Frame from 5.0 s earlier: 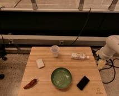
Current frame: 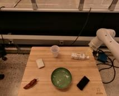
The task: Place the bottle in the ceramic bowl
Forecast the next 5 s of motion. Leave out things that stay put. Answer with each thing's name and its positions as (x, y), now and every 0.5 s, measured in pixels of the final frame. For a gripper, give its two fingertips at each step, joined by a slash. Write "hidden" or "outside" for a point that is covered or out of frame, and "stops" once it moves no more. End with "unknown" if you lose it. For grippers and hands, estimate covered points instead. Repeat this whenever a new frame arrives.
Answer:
robot's right gripper: (85, 56)/(88, 46) (84, 56)/(87, 47) (83, 56)/(85, 47) (81, 57)/(85, 48) (80, 57)/(83, 49) (79, 58)/(83, 49) (79, 58)/(82, 50) (78, 59)/(81, 51) (77, 59)/(80, 51) stops

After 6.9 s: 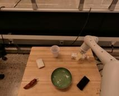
clear plastic bottle with white label: (80, 56) (79, 57) (79, 57) (78, 56) (77, 55) (76, 56) (76, 56) (74, 57) (73, 58) (72, 60) (70, 62)
robot's right gripper: (76, 60)/(79, 53) (77, 58)/(78, 55) (76, 56)/(77, 56) (76, 56)/(76, 56) (75, 55)/(75, 55) (74, 56)/(74, 55) (73, 57)/(74, 56) (72, 58)/(72, 57) (71, 59)/(71, 58) (69, 60)/(69, 60) (68, 62)/(68, 61)

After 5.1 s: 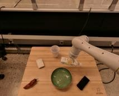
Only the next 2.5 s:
clear plastic bottle with white label: (70, 62) (69, 64) (68, 65) (68, 67) (67, 68) (67, 69)
robot's right gripper: (68, 62)/(68, 61) (67, 64)/(67, 63) (66, 65)/(66, 65) (66, 67)/(66, 66) (65, 68)/(66, 67) (65, 69)/(65, 68)

